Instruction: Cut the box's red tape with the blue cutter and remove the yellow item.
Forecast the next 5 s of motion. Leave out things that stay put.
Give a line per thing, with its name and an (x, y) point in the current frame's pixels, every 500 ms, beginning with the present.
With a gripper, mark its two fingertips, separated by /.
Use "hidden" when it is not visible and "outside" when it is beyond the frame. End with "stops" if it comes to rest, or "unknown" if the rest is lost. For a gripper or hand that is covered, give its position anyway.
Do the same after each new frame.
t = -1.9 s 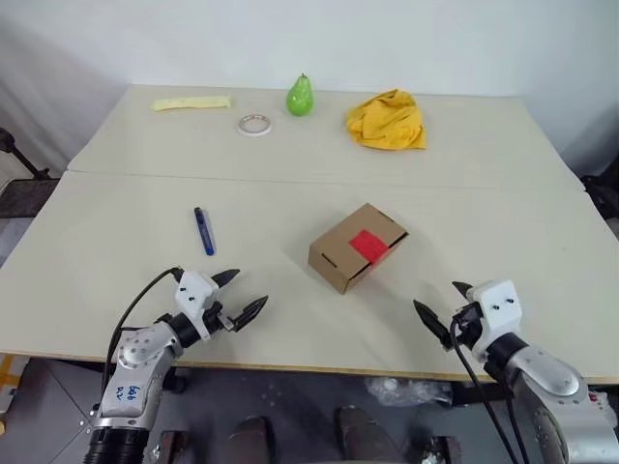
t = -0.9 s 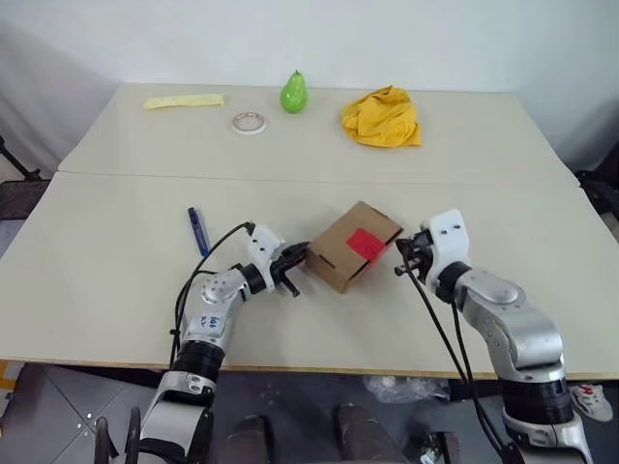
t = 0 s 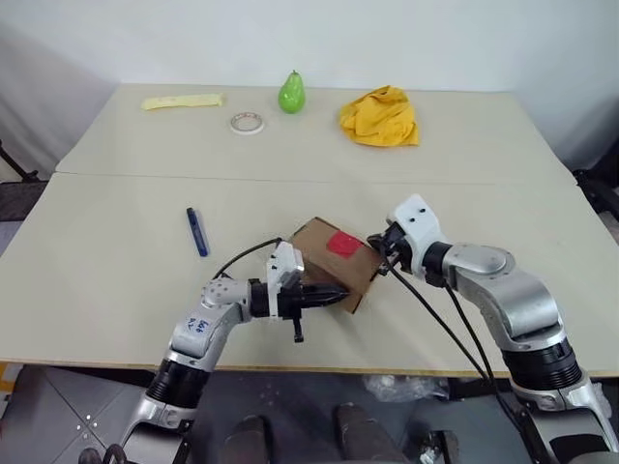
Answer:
cardboard box with red tape: (335, 264) (334, 256) (335, 257) (345, 270) (354, 280) (358, 283) (361, 286) stops
left gripper: (347, 290)/(348, 294) (264, 243)/(265, 246) (286, 213)/(287, 216) (309, 229)/(310, 232) (310, 235)/(311, 239) (302, 228)/(304, 232) (285, 213)/(294, 222) (222, 207)/(253, 208) (188, 220)/(221, 217) (195, 228)/(220, 226) (203, 236)/(213, 235)
right gripper: (367, 240)/(369, 237) (415, 259)/(418, 256) (400, 278)/(403, 275) (395, 283)/(398, 280) (417, 285)/(420, 282) (443, 286)/(447, 283) (458, 280)/(469, 275) (422, 249)/(441, 222) (400, 237)/(422, 203) stops

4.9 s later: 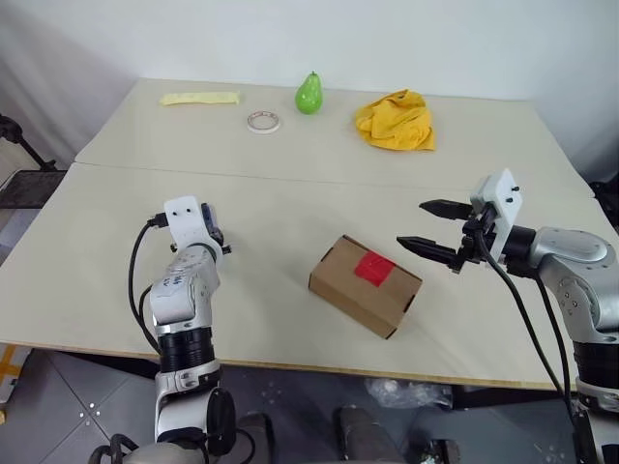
blue cutter: (211, 227) (207, 231) (207, 237) (222, 261) (230, 287) (235, 297) (238, 300) stops
left gripper: (200, 235)/(219, 233) (203, 239)/(212, 239) (202, 244)/(211, 244) (215, 266)/(221, 270) (221, 291)/(225, 298) (225, 299)/(229, 307) (229, 302)/(233, 310) stops
right gripper: (397, 239)/(419, 205) (391, 236)/(414, 201) (385, 233)/(408, 197) (320, 240)/(331, 223) (262, 257)/(265, 252) (257, 277)/(259, 271) (257, 287)/(259, 281) (259, 289)/(260, 283) (249, 295)/(250, 289) (244, 297)/(245, 291) (255, 291)/(256, 285)

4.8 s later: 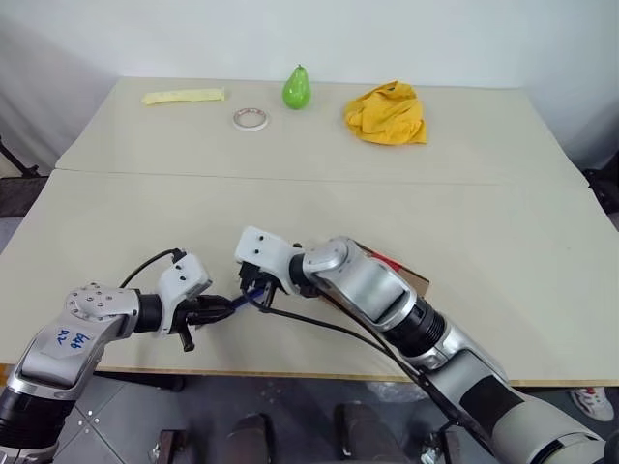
blue cutter: (240, 301) (243, 300) (243, 300) (241, 300) (245, 287) (276, 222) (301, 222) (303, 218) (311, 209) (344, 181) (404, 168)
left gripper: (232, 302)/(236, 310) (234, 301)/(238, 309) (234, 301)/(238, 309) (233, 301)/(237, 308) (235, 289)/(240, 296) (264, 227)/(270, 235) (290, 224)/(295, 232) (292, 219)/(297, 228) (280, 216)/(289, 229) (248, 206)/(273, 237) (339, 214)/(355, 236)
right gripper: (251, 292)/(252, 286) (261, 290)/(262, 284) (250, 297)/(251, 291) (241, 299)/(242, 293) (255, 261)/(262, 249) (313, 215)/(336, 193) (307, 206)/(326, 192) (307, 215)/(310, 210) (313, 205)/(317, 199) (352, 178)/(354, 173) (414, 169)/(416, 164)

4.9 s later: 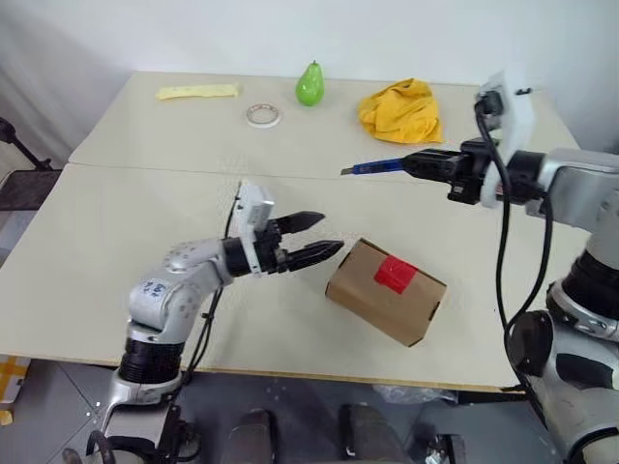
cardboard box with red tape: (386, 292) (383, 291) (385, 291) (388, 293) (395, 297) (400, 300) (406, 304) (408, 306) (417, 311) (423, 317) (426, 321)
blue cutter: (391, 165) (410, 194) (417, 225) (424, 248) (432, 253) (438, 255) (451, 264) (457, 268) (465, 281) (478, 290) (485, 295)
left gripper: (325, 216)/(344, 244) (348, 235)/(359, 251) (358, 261)/(364, 271) (365, 278)/(367, 283) (368, 280)/(369, 285) (373, 281)/(374, 287) (380, 284)/(381, 289) (382, 285)/(383, 290) (391, 289)/(392, 294) (398, 292)/(399, 297) (401, 293)/(402, 299)
right gripper: (399, 165)/(401, 160) (419, 194)/(421, 189) (426, 226)/(428, 220) (432, 248)/(435, 243) (440, 253)/(443, 247) (446, 255)/(449, 249) (460, 266)/(463, 260) (466, 270)/(469, 264) (476, 287)/(480, 281) (490, 297)/(496, 289) (499, 304)/(505, 295)

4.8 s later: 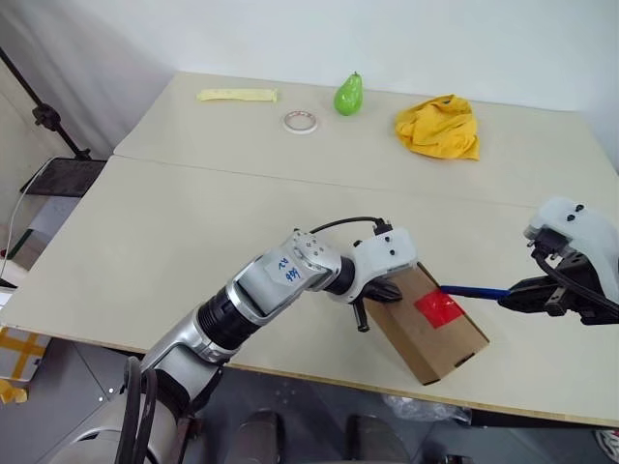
cardboard box with red tape: (426, 320) (426, 322) (426, 324) (427, 327) (425, 330) (423, 330) (408, 331) (406, 329) (405, 328) stops
blue cutter: (484, 293) (488, 299) (492, 305) (499, 312) (507, 329) (508, 334) (504, 362) (518, 333) (536, 298) (523, 273) (508, 276)
left gripper: (400, 293)/(401, 299) (402, 293)/(402, 299) (405, 292)/(405, 298) (410, 292)/(409, 298) (410, 294)/(409, 300) (410, 293)/(409, 299) (407, 290)/(406, 296) (406, 289)/(405, 294) (406, 289)/(405, 293) (408, 284)/(408, 289) (397, 255)/(398, 260)
right gripper: (497, 302)/(503, 293) (501, 309)/(508, 299) (507, 317)/(514, 306) (514, 327)/(521, 315) (524, 342)/(532, 330) (523, 348)/(531, 335) (522, 374)/(529, 360) (537, 344)/(545, 330) (554, 308)/(565, 296) (531, 286)/(541, 279) (518, 282)/(553, 281)

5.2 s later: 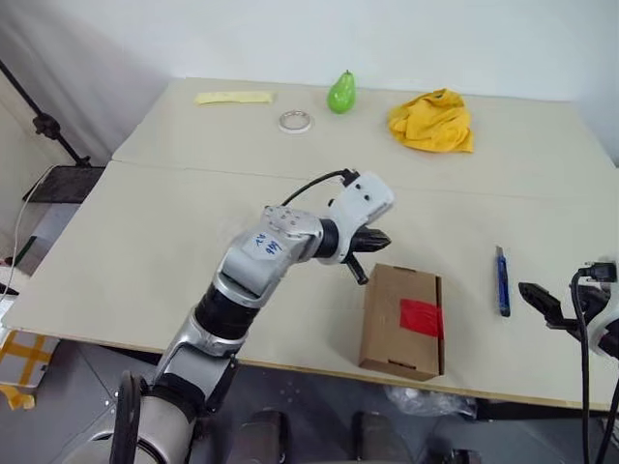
cardboard box with red tape: (402, 322) (399, 321) (392, 308) (381, 297) (382, 297) (382, 297) (386, 298) stops
blue cutter: (503, 283) (499, 281) hidden (496, 273) hidden (497, 277) stops
left gripper: (389, 238)/(391, 243) (354, 281)/(356, 285) (353, 282)/(354, 286) (349, 275)/(350, 278) (353, 276)/(355, 280) (376, 287)/(378, 292) (384, 285)/(385, 290) (384, 285)/(385, 289) (382, 283)/(383, 287) stops
right gripper: (519, 283)/(571, 285) (443, 300)/(449, 296) (428, 289)/(432, 286) (421, 286)/(425, 282) (427, 287)/(441, 277) (411, 307)/(447, 282) (412, 317)/(447, 296) (433, 335)/(470, 312) (437, 343)/(464, 315) (434, 314)/(462, 299) (443, 286)/(476, 275)

